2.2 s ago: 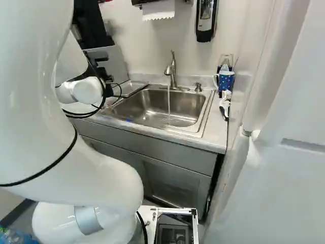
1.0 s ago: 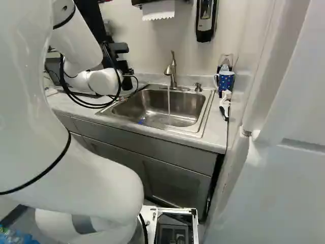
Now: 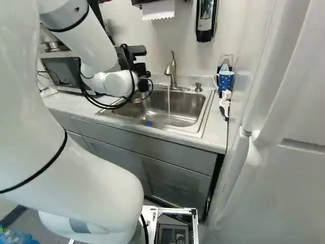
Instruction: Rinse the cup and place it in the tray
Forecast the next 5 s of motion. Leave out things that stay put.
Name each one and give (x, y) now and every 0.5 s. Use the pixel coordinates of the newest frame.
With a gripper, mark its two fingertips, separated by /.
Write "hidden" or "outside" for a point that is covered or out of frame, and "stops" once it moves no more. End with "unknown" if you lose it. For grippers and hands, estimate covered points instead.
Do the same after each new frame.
dark blue cup: (142, 81) (146, 86) (150, 91) (154, 94) (158, 96) (162, 96) (166, 96) stops
black robot gripper: (136, 75)/(149, 75) (139, 80)/(152, 81) (143, 86)/(156, 86) (147, 89)/(160, 89) (151, 90)/(164, 91) (155, 91)/(169, 92) (159, 91)/(173, 92) stops

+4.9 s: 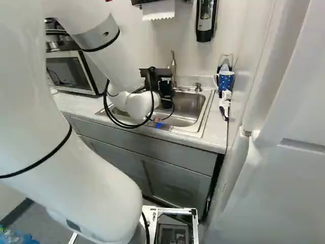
dark blue cup: (166, 96) (166, 96) (166, 96) (166, 96) (166, 96) (166, 96) (166, 96) (164, 96) (157, 95) (149, 93) (144, 87)
black robot gripper: (159, 91)/(173, 92) (159, 91)/(173, 92) (159, 91)/(173, 92) (159, 91)/(173, 92) (159, 91)/(173, 92) (159, 91)/(173, 92) (159, 91)/(173, 92) (158, 91)/(171, 92) (151, 90)/(164, 91) (143, 88)/(156, 88) (137, 82)/(151, 82)

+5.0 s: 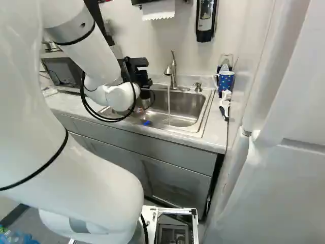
dark blue cup: (144, 87) (143, 82) (137, 79) (134, 78) (133, 77) (132, 77) (132, 76) (132, 75) stops
black robot gripper: (137, 82)/(151, 82) (136, 76)/(150, 77) (130, 73)/(144, 73) (128, 72)/(141, 72) (127, 71)/(140, 73) (127, 70)/(139, 75) (128, 68)/(139, 77) (130, 67)/(138, 78) (132, 66)/(137, 80) (134, 66)/(136, 80) (136, 66)/(134, 80)

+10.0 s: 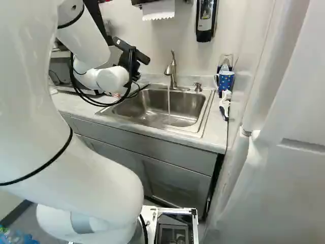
dark blue cup: (132, 76) (132, 77) (132, 77) (131, 76) (130, 75) (128, 76) (127, 78) (126, 81) stops
black robot gripper: (127, 69)/(139, 76) (127, 70)/(139, 73) (126, 72)/(139, 71) (125, 71)/(138, 70) (123, 70)/(136, 69) (121, 70)/(134, 70) (120, 74)/(133, 73) (120, 77)/(133, 77) (120, 77)/(133, 77) (116, 77)/(137, 77) (115, 74)/(138, 74)

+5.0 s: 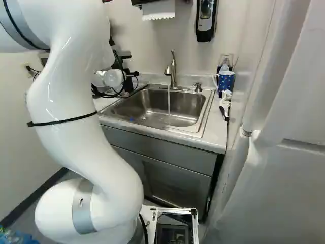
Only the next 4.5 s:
black robot gripper: (115, 74)/(138, 74) (114, 70)/(137, 70) (113, 67)/(136, 66) (113, 62)/(136, 62) (113, 58)/(136, 57) (115, 53)/(139, 52) (119, 48)/(142, 47) (125, 43)/(148, 43) (132, 38)/(155, 37) (138, 33)/(161, 33)

